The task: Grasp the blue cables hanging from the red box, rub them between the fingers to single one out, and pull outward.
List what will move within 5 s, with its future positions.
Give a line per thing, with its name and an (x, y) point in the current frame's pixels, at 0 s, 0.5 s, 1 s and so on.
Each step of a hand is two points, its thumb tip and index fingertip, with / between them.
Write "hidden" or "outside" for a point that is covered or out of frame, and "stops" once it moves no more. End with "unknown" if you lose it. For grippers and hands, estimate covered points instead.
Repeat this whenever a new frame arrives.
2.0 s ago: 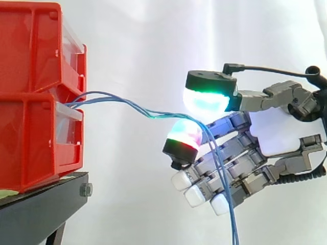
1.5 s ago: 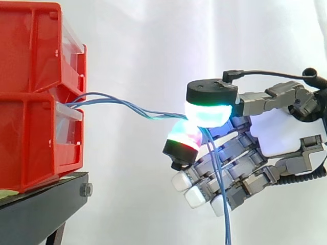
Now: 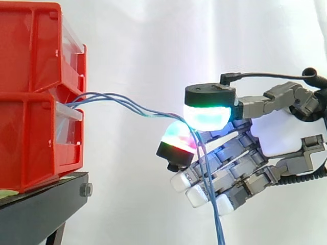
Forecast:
five-fingered robot hand: (196, 126)/(182, 125) (194, 126)/(181, 126) (192, 124)/(180, 126) (192, 118)/(181, 125) (194, 116)/(181, 125) (195, 124)/(181, 125) (197, 126)/(181, 125) (198, 127)/(181, 125) (194, 128)/(179, 126) stops

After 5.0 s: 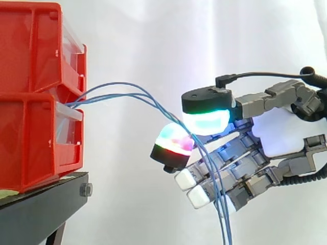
blue cable: (181, 124) (183, 126) (184, 123) (185, 120) stops
blue cable: (179, 124) (181, 124) (182, 122) (183, 120) stops
five-fingered robot hand: (195, 130)/(178, 127) (192, 128)/(178, 127) (194, 114)/(181, 125) (197, 108)/(183, 124) (198, 127)/(182, 124) (199, 131)/(182, 124) (196, 117)/(183, 123) (195, 113)/(183, 123) (198, 128)/(184, 124) (200, 128)/(184, 124) (199, 118)/(184, 123)

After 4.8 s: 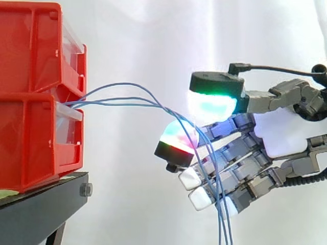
blue cable: (185, 118) (185, 118) (185, 118) (183, 118) (182, 117) (183, 117) (184, 117) (184, 117) (184, 118) (187, 124) (189, 125)
blue cable: (183, 118) (182, 118) (182, 118) (180, 118) (179, 116) (180, 117) (181, 117) (181, 117) (182, 118) (184, 124) (186, 126)
blue cable: (177, 117) (176, 116) (176, 116) (174, 116) (174, 115) (175, 114) (175, 114) (176, 114) (176, 115) (178, 121) (180, 124)
five-fingered robot hand: (200, 116)/(184, 124) (196, 120)/(184, 122) (196, 123)/(183, 122) (198, 130)/(183, 122) (199, 133)/(182, 121) (196, 125)/(182, 121) (193, 117)/(182, 121) (195, 112)/(183, 121) (195, 120)/(183, 121) (198, 130)/(186, 127) (203, 131)/(188, 129)

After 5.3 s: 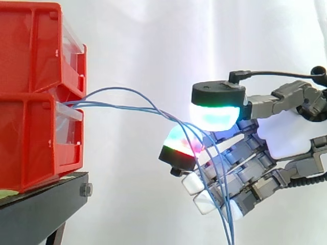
blue cable: (189, 124) (189, 123) (190, 122) (190, 122) (191, 121) (196, 116) (200, 113) (202, 122) (203, 131) (204, 141) (206, 155)
blue cable: (186, 126) (186, 123) (186, 123) (186, 122) (185, 122) (180, 123) (176, 125) (177, 129) (179, 132) (179, 137) (175, 144)
blue cable: (180, 124) (180, 122) (180, 122) (180, 121) (180, 121) (177, 122) (174, 123) (171, 127) (167, 131) (164, 135) (158, 143)
five-fingered robot hand: (202, 126)/(188, 129) (205, 140)/(190, 128) (204, 125)/(190, 127) (197, 122)/(190, 127) (198, 122)/(191, 126) (203, 117)/(196, 120) (208, 115)/(201, 118) (214, 125)/(207, 127) (220, 135)/(212, 137) (227, 146)/(219, 148) (238, 163)/(230, 164)

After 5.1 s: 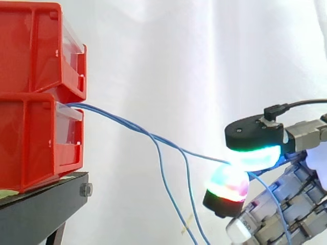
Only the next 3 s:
blue cable: (207, 158) (217, 151) (217, 145) stops
blue cable: (174, 145) (178, 140) (168, 138) stops
blue cable: (157, 144) (159, 141) (152, 138) stops
five-fingered robot hand: (240, 166)/(232, 167) (254, 156)/(249, 159) (248, 146)/(241, 149) stops

